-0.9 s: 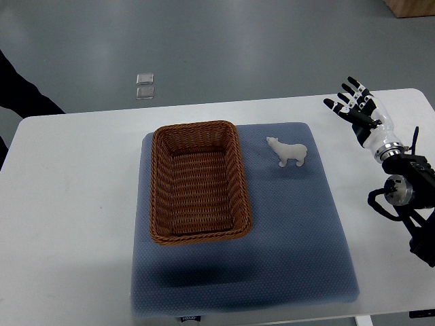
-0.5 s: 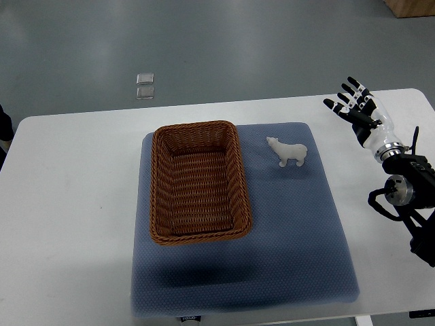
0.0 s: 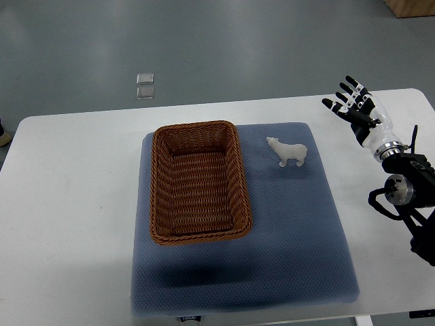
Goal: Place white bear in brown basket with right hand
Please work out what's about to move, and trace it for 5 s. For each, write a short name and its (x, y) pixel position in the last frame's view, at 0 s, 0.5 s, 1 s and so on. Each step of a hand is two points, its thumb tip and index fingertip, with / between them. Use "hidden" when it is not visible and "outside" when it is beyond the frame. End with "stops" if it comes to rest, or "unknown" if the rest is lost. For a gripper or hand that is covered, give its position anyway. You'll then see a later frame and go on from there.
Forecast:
white toy bear: (287, 151) (287, 151) (287, 151) (287, 151) (287, 151) (287, 151) (287, 151) (287, 151) (281, 138) (235, 116) (213, 149)
black and white robot hand: (323, 101)/(347, 77) (325, 98)/(348, 74) (312, 113)/(330, 73) (302, 153)/(290, 103) (302, 163)/(283, 124) (300, 166)/(279, 134) (293, 161)/(274, 132) (291, 163)/(279, 140) (285, 147)/(277, 124) (241, 126)/(231, 99) (225, 155)/(205, 131)

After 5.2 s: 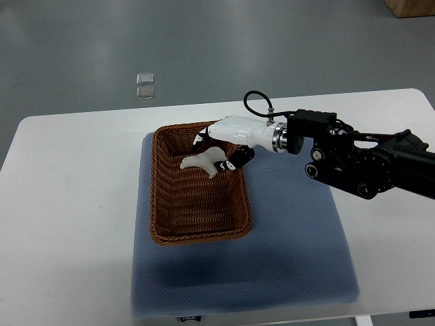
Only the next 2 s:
white toy bear: (204, 162) (203, 173) stops
black and white robot hand: (219, 166)/(194, 144) (232, 148)/(209, 114) (262, 108)/(262, 68) (291, 91)/(310, 59) (297, 90)/(319, 67)

